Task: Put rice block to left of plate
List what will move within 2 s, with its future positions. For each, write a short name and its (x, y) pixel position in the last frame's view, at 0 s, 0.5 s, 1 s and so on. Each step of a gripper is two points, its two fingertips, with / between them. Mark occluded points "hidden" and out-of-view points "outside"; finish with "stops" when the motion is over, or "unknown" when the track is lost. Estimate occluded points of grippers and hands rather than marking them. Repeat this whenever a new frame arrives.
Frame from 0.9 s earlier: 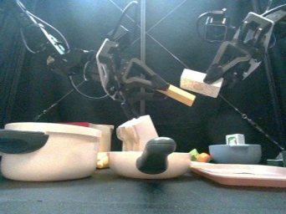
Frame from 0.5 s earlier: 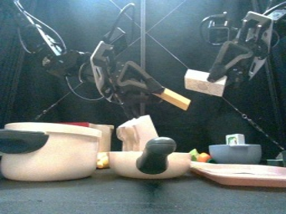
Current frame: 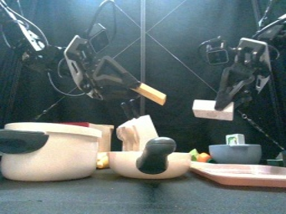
white rice block: (213, 110) (173, 128) (150, 145) (142, 151) hidden
yellow rectangular block: (148, 93) (124, 89) (109, 85) stops
left gripper: (139, 85)/(138, 96) (113, 81)/(115, 92) (97, 77)/(101, 88) stops
right gripper: (218, 109)/(227, 111) (177, 130)/(185, 130) (154, 147)/(163, 146) (144, 151)/(154, 150) (140, 155)/(150, 154)

